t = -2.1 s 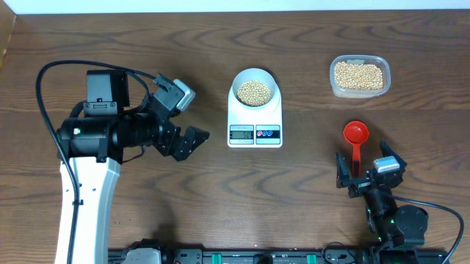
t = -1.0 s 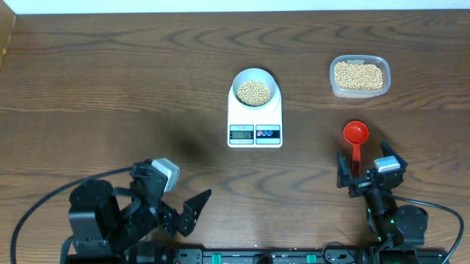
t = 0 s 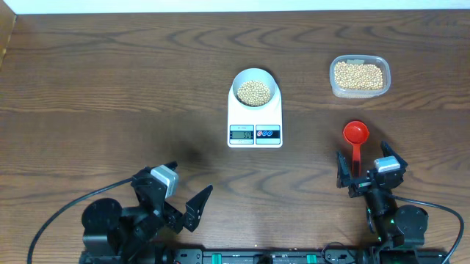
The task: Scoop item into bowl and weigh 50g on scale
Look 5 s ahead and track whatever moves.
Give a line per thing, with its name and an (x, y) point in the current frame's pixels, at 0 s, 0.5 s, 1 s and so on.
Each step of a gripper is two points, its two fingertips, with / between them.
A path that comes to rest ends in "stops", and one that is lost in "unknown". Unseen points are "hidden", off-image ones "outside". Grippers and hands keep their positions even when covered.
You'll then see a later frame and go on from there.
robot's left gripper: (177, 164)/(210, 187) (176, 170)/(210, 193) (174, 172)/(208, 194) (144, 157)/(183, 163) (138, 149)/(176, 149) (133, 150)/(170, 148) stops
robot's right gripper: (338, 152)/(379, 143) (338, 152)/(379, 143) (338, 152)/(379, 143) (338, 152)/(379, 143) (338, 152)/(378, 143) (338, 152)/(378, 143) (338, 152)/(378, 143) (338, 152)/(378, 143) (338, 152)/(378, 143) (342, 150)/(382, 144) (352, 147)/(393, 147)

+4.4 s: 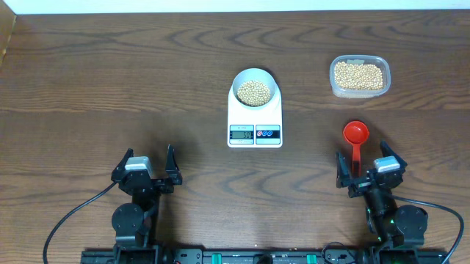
robot's right gripper: (338, 152)/(378, 143) (352, 146)/(393, 147) stops

